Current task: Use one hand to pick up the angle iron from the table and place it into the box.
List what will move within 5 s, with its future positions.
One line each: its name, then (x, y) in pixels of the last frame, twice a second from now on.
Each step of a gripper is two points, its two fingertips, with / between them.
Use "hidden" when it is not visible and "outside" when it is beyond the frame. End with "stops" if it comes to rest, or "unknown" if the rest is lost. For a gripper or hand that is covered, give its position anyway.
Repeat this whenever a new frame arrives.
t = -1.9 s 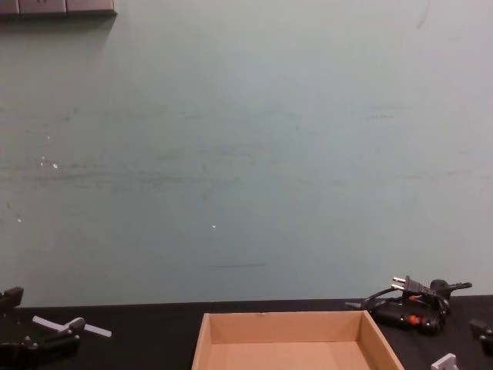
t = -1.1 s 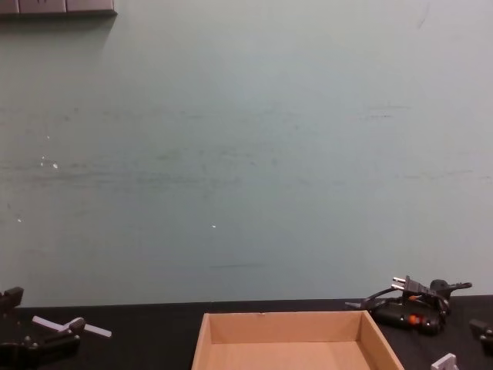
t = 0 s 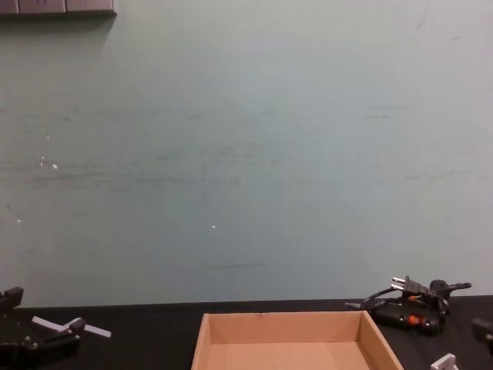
silver angle bracket: (448, 368) (448, 368) (448, 368) (448, 368) (448, 368) (448, 368) (450, 368) (454, 368) (426, 332) (398, 294) (316, 297)
right gripper: (476, 327)/(491, 294) outside (442, 368)/(479, 354) (426, 368)/(467, 352) (416, 368)/(460, 349) (414, 368)/(459, 348) (421, 368)/(453, 352) (427, 368)/(449, 355) (397, 323)/(419, 309) (368, 277)/(390, 263) (287, 282)/(308, 267)

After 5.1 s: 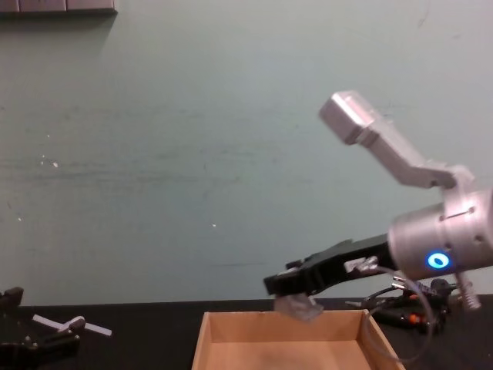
silver angle bracket: (297, 300) (292, 340) (291, 357) stops
right gripper: (268, 286)/(290, 271) (260, 330)/(284, 315) (257, 333)/(284, 311) (261, 335)/(299, 302) (297, 341)/(338, 302) (330, 353)/(373, 310) outside outside outside outside outside

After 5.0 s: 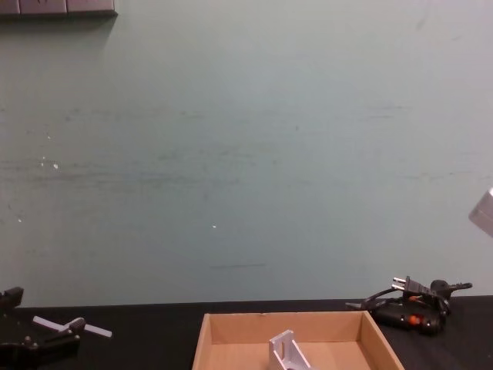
silver angle bracket: hidden hidden (414, 368) (382, 333) (351, 322) (332, 331) (324, 335) (312, 338) stops
right gripper: outside outside (381, 356)/(406, 335) (350, 314)/(374, 298) (321, 302)/(342, 287) (303, 312)/(324, 296) (296, 317)/(317, 302) (290, 319)/(324, 298) (287, 322)/(328, 295) (305, 328)/(346, 299) (351, 339)/(391, 308)

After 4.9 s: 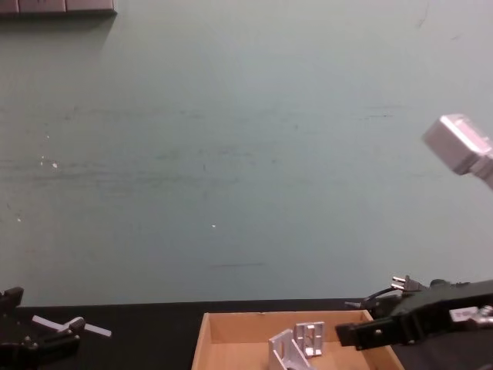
right gripper: (340, 335)/(380, 305) (394, 356)/(436, 319) outside outside outside outside outside outside outside outside outside

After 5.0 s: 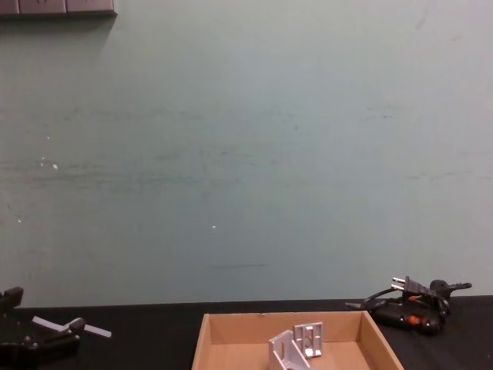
silver angle bracket: hidden hidden hidden hidden hidden hidden hidden (342, 318) (270, 311) (255, 325) (241, 338)
right gripper: outside outside outside outside outside outside outside (310, 301)/(334, 284) (241, 296)/(265, 279) (233, 299)/(265, 277) (224, 302)/(266, 276)

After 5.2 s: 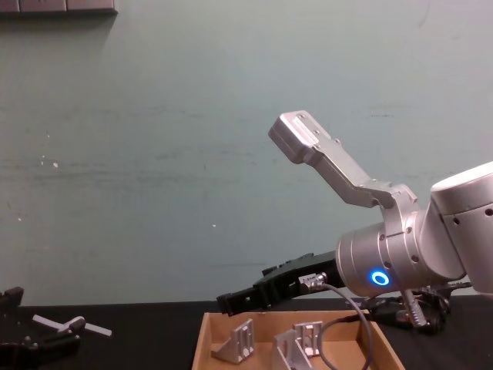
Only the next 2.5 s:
right gripper: (221, 304)/(266, 275) (247, 305)/(295, 273) (274, 306)/(324, 270) (289, 309)/(342, 272) (298, 315)/(352, 278) (307, 320)/(362, 283)

